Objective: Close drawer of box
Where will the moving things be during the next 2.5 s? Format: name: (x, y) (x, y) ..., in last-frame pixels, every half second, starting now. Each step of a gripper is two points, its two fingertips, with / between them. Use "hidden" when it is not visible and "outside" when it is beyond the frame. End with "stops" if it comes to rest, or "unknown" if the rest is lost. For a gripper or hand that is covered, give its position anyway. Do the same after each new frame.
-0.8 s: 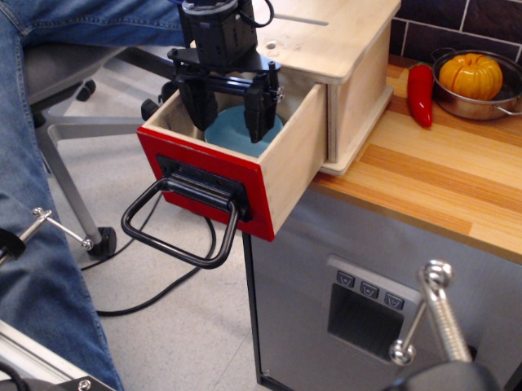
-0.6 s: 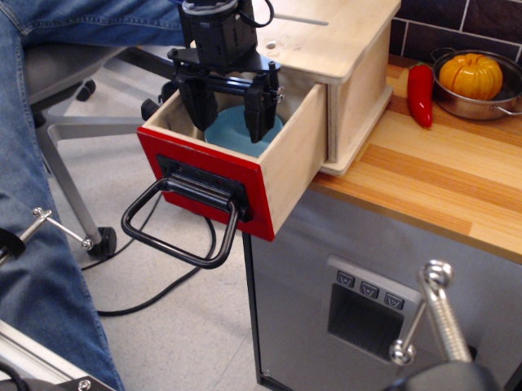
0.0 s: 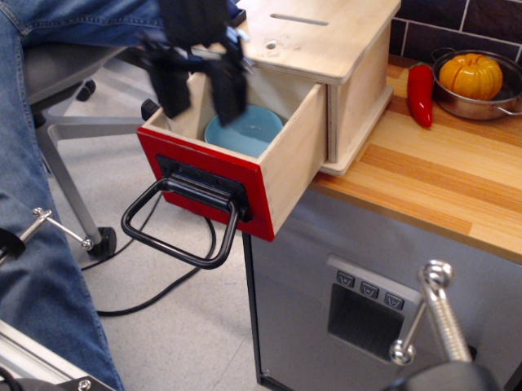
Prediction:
wooden drawer with red front and black handle: (238, 158) (238, 158) (236, 157) (237, 153) (253, 132) (268, 116)
light blue bowl: (244, 135) (244, 135) (244, 134) (247, 130) (271, 104) hidden
black robot gripper: (175, 116)/(229, 124) (144, 155)/(195, 168) (146, 174)/(196, 190) (150, 181)/(200, 199) (178, 140)/(229, 156) (201, 118)/(252, 133)

